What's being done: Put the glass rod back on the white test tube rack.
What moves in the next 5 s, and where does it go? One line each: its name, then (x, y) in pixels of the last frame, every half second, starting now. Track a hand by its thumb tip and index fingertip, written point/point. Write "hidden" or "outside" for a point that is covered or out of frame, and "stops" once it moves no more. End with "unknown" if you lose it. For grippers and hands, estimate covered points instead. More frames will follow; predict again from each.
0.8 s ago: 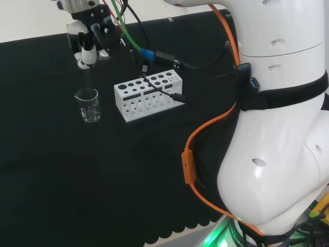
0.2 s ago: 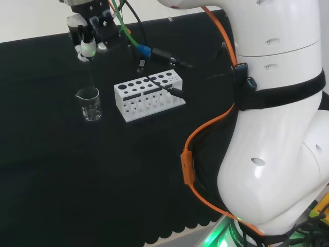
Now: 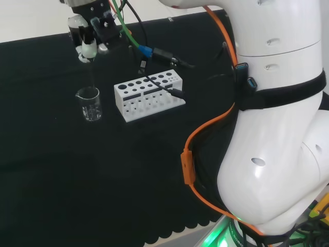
clear glass rod: (93, 80) (91, 82) (92, 76) (92, 70) (93, 65) (101, 51) (111, 47) (114, 46) (120, 50) (121, 56) (122, 61)
five-fingered robot hand: (90, 56)/(87, 61) (89, 58)/(86, 63) (89, 52)/(86, 57) (89, 46)/(86, 50) (89, 40)/(86, 44) (99, 28)/(96, 32) (109, 24)/(106, 28) (115, 22)/(112, 26) (121, 26)/(118, 30) (123, 32)/(119, 36) (124, 38)/(120, 43)

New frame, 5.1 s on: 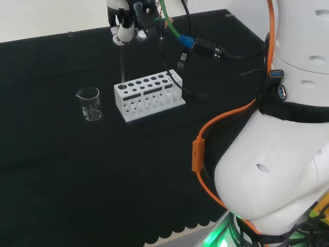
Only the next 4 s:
clear glass rod: (122, 62) (121, 69) (119, 77) (119, 79) (120, 80) (121, 82) (122, 83) stops
five-fingered robot hand: (124, 40)/(120, 44) (123, 46)/(119, 50) (119, 52)/(116, 57) (120, 55)/(116, 59) (120, 57)/(117, 61) (121, 58)/(117, 63) (120, 58)/(115, 63) (119, 57)/(113, 63) (118, 56)/(112, 63)

